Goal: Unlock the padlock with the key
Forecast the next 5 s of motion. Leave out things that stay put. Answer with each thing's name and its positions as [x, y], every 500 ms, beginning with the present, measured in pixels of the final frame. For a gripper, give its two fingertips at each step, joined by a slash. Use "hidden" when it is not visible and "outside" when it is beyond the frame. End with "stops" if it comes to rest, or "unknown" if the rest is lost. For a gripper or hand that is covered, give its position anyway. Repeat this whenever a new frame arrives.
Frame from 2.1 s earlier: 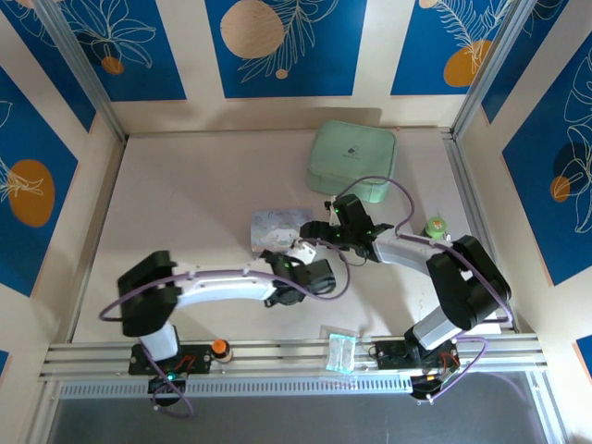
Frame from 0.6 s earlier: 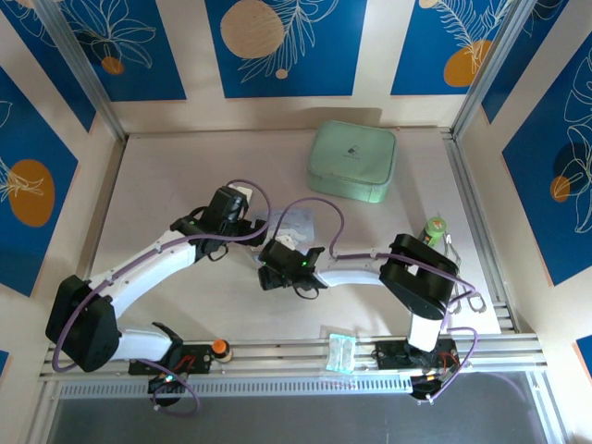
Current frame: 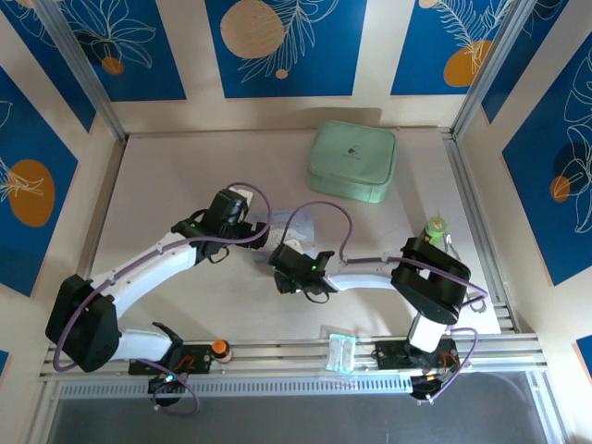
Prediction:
lavender tin box: [283, 237] [284, 238] [284, 238] [285, 237] [286, 235] [288, 233] [290, 229] stops
robot's left gripper: [229, 221]/[261, 229] [229, 220]/[260, 230] [231, 215]/[262, 228] [242, 218]/[269, 237] [261, 237]/[277, 261] [266, 239]/[277, 257] [273, 241]/[284, 258] [275, 243]/[285, 260] stops
robot's right gripper: [284, 279]/[298, 274] [287, 279]/[299, 275] [294, 282]/[305, 279] [300, 280]/[306, 279] [301, 278]/[307, 278] [301, 276]/[306, 277] [299, 271]/[304, 273] [305, 264]/[309, 267] [310, 258]/[314, 261] [316, 251]/[319, 255] [323, 255]/[324, 256]

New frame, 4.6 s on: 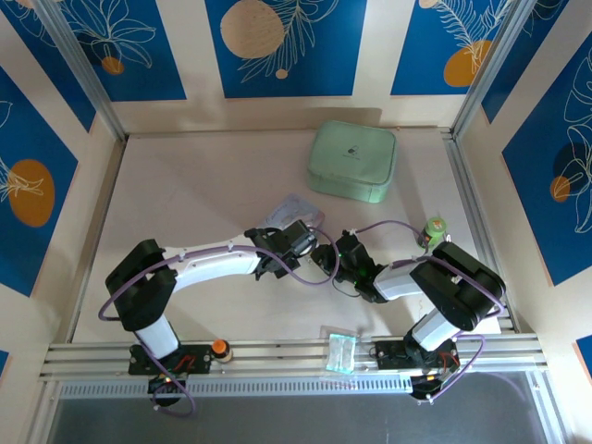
lavender tin box: [290, 228] [289, 226] [288, 224] [286, 221] [281, 216] [278, 211] stops
small brass padlock: [308, 257] [308, 258] [307, 259] [307, 259] hidden hidden hidden [329, 278] stops
robot's left gripper: [277, 245]/[287, 262] [279, 246]/[288, 262] [271, 241]/[285, 260] [250, 225]/[272, 242] [247, 224]/[272, 240] [239, 220]/[266, 234] [235, 213]/[265, 226] [224, 210]/[255, 221] [187, 190]/[223, 193] [163, 209]/[197, 209] [169, 214]/[201, 213]
robot's right gripper: [316, 251]/[319, 255] [323, 256]/[323, 256] [330, 258]/[336, 262] [308, 245]/[324, 249] [306, 251]/[318, 251] [319, 261]/[328, 260] [324, 270]/[335, 268] [326, 276]/[345, 273] [334, 231]/[366, 229] [381, 204]/[412, 206] [375, 204]/[404, 204]

